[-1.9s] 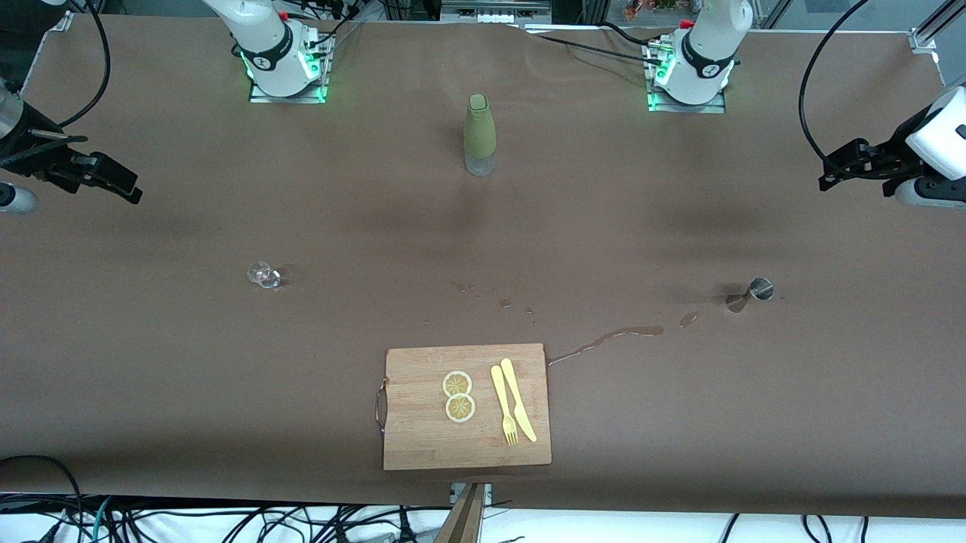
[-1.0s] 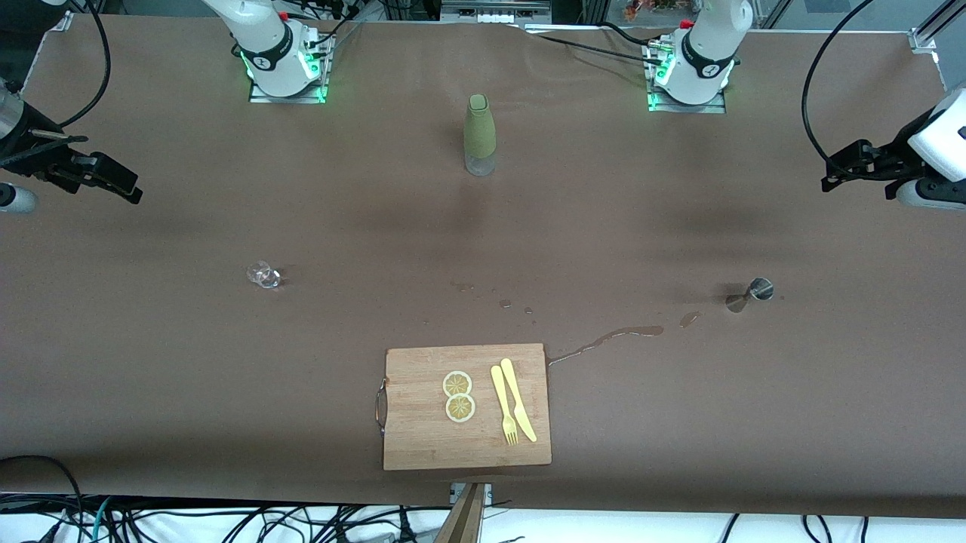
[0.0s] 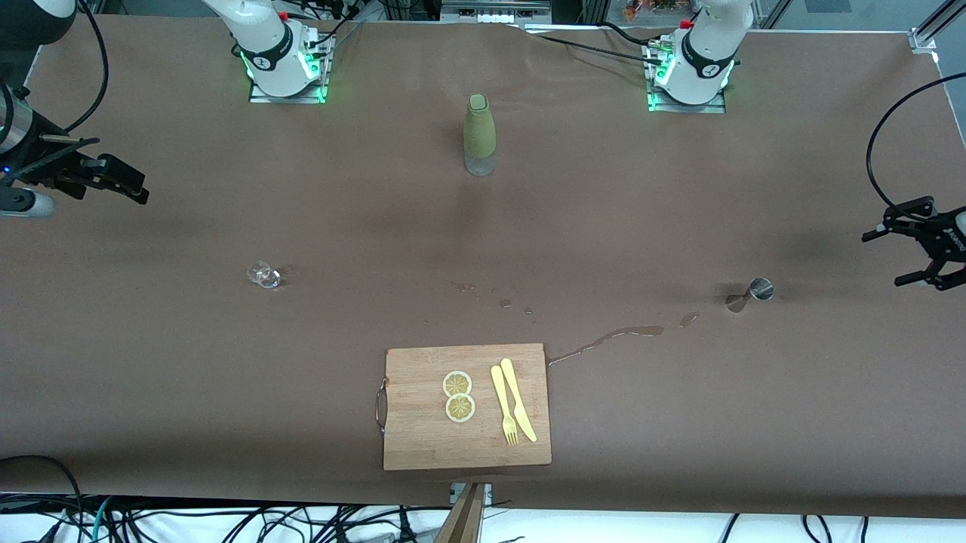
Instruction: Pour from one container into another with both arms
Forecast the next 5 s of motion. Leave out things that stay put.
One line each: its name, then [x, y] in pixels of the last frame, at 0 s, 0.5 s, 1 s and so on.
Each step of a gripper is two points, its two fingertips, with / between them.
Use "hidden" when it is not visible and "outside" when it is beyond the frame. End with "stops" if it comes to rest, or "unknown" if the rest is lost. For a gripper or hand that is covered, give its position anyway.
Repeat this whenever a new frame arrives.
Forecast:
small clear glass: [266, 276] [266, 276] [266, 276] [266, 276] [266, 276] [266, 276] [266, 276] [266, 276] [266, 277] [272, 286] [297, 298]
metal jigger: [750, 294] [750, 294] [750, 294] [750, 294] [750, 294] [750, 294] [722, 296] [695, 297] [665, 299] [604, 292] [553, 281]
robot's left gripper: [864, 240]/[895, 280] [819, 266]/[837, 309] [767, 273]/[778, 313] [740, 278]/[751, 316] [732, 284]/[743, 321] [724, 294]/[730, 314] [723, 303]/[724, 307] [707, 305]/[708, 309] [642, 301]/[642, 305] [577, 295]/[577, 299] [530, 280]/[530, 284]
robot's right gripper: [84, 193]/[141, 199] [76, 216]/[132, 195] [113, 246]/[142, 202] [174, 279]/[179, 235] [221, 289]/[222, 249] [237, 296]/[239, 257] [251, 298]/[253, 260] [266, 303]/[268, 264] [273, 298]/[275, 269] [280, 294]/[280, 274] [308, 309]/[305, 287]

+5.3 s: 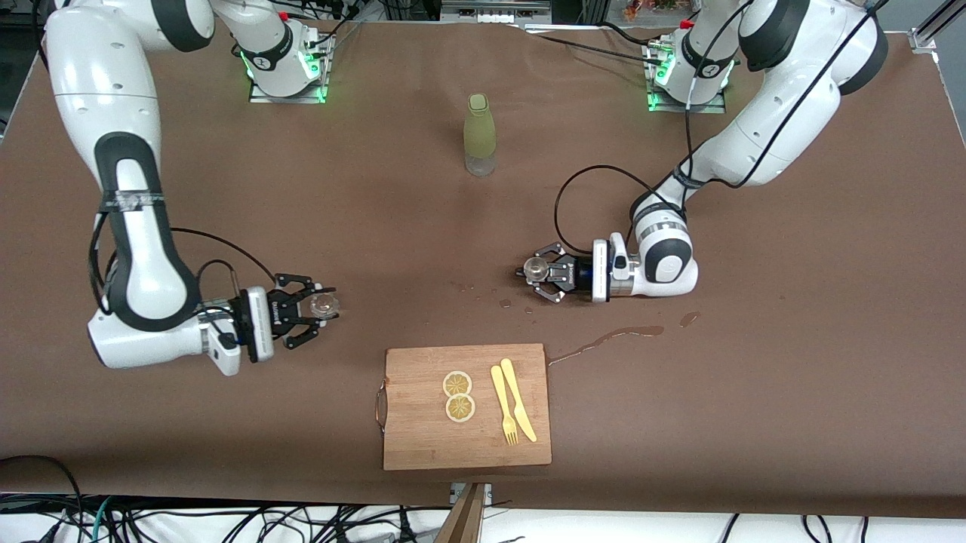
small clear glass: [326, 306] [381, 298] [433, 281] [476, 277] [507, 273] [516, 270] hidden hidden hidden [472, 285] [387, 302]
metal jigger: [533, 273] [519, 274] [515, 280] [515, 282] [515, 284] [515, 285] [515, 286] [514, 285] [512, 282] [507, 285] [535, 307]
robot's left gripper: [513, 271]/[513, 275] [499, 273]/[499, 276] [500, 282]/[500, 286] [498, 287]/[498, 291] [492, 284]/[492, 288] [491, 287]/[492, 291] [490, 286]/[491, 290] [488, 285]/[488, 288] [484, 280]/[484, 284] [483, 284]/[483, 288] [506, 308]/[507, 312]
robot's right gripper: [336, 313]/[334, 290] [388, 305]/[389, 282] [429, 285]/[433, 263] [455, 280]/[462, 258] [468, 274]/[477, 253] [479, 268]/[488, 247] [481, 265]/[490, 244] [481, 265]/[490, 245] [480, 272]/[490, 252] [461, 294]/[471, 273] [399, 312]/[402, 288]

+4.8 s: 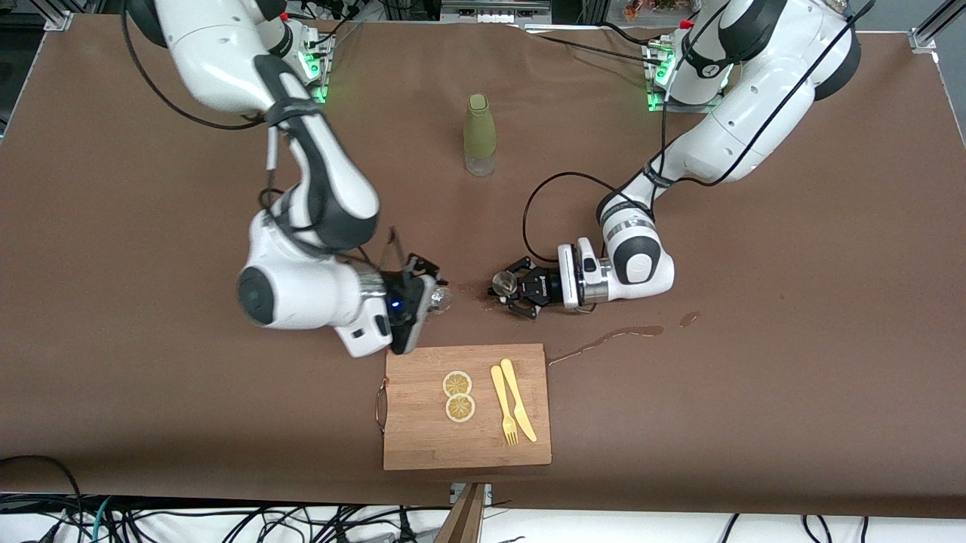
small clear glass: [438, 299] [339, 303] [282, 284] [258, 276] [249, 279] stops
metal jigger: [503, 288] [569, 325] [661, 327] [747, 315] [774, 302] [772, 299] stops
robot's left gripper: [487, 292]/[487, 296] [548, 331]/[549, 335] [639, 328]/[640, 332] [726, 314]/[727, 318] [753, 304]/[754, 308] [750, 304]/[751, 308] [741, 303]/[743, 307] [737, 302]/[738, 306] [736, 296]/[742, 313] [749, 286]/[764, 323] [781, 273]/[793, 313]
robot's right gripper: [435, 307]/[443, 284] [349, 311]/[348, 287] [297, 289]/[290, 267] [272, 283]/[267, 263] [262, 288]/[258, 268] [243, 295]/[236, 258] [199, 290]/[192, 251] [173, 285]/[174, 242] [182, 273]/[207, 234] [205, 254]/[254, 236] [179, 246]/[233, 253]

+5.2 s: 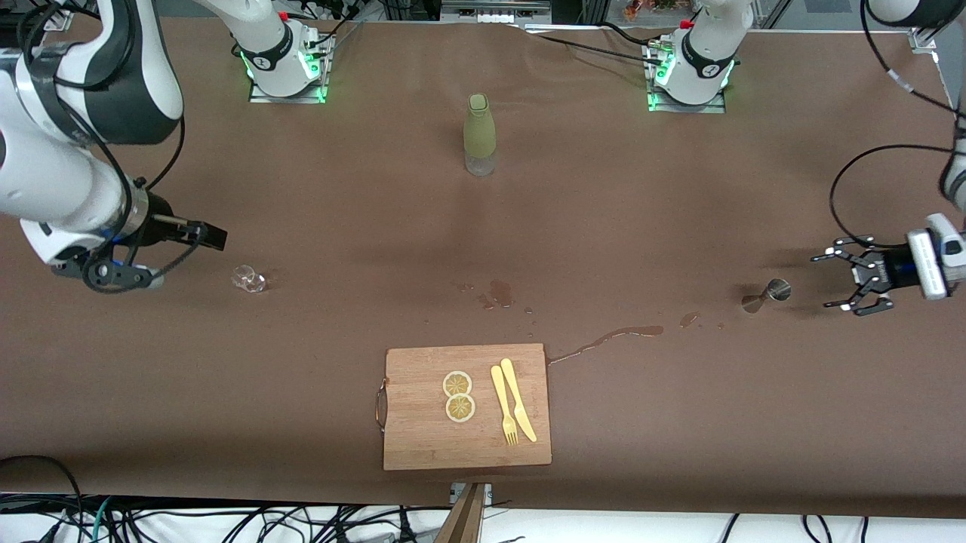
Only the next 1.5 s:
robot's left gripper: [809, 264]/[821, 305] [858, 241]/[875, 283] [842, 225]/[878, 252] [786, 184]/[842, 191]
robot's right gripper: [167, 237]/[220, 246] [159, 197]/[209, 205] [113, 193]/[166, 195] [54, 161]/[114, 165]

